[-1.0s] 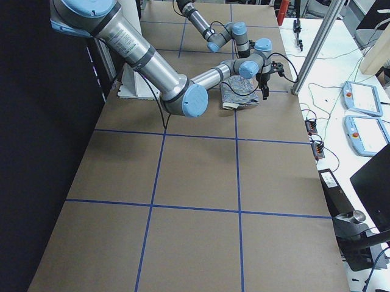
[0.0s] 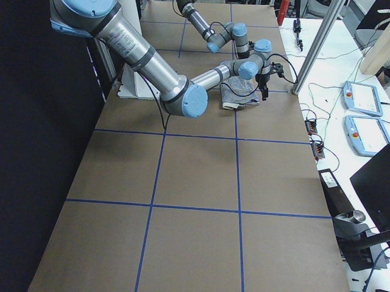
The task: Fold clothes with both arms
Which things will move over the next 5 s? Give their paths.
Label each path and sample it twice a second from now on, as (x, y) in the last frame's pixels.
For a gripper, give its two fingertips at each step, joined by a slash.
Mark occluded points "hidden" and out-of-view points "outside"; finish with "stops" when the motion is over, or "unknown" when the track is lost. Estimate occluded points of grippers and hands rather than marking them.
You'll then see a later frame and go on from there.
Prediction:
robot's left gripper: (247, 76)/(247, 76) (252, 71)/(252, 71) (254, 68)/(254, 68) (252, 65)/(256, 68) (247, 44)/(250, 50) (244, 22)/(244, 28) (243, 3)/(240, 11) outside/(229, 5) (230, 1)/(226, 7) outside/(224, 1) outside
robot's right gripper: (260, 90)/(264, 101) (260, 91)/(264, 102) (260, 92)/(263, 102) (262, 92)/(265, 102) (265, 102)/(268, 116) (263, 138)/(268, 155) (252, 168)/(259, 189) (232, 179)/(238, 201) (227, 178)/(232, 201) (222, 180)/(226, 203) (211, 184)/(214, 206)

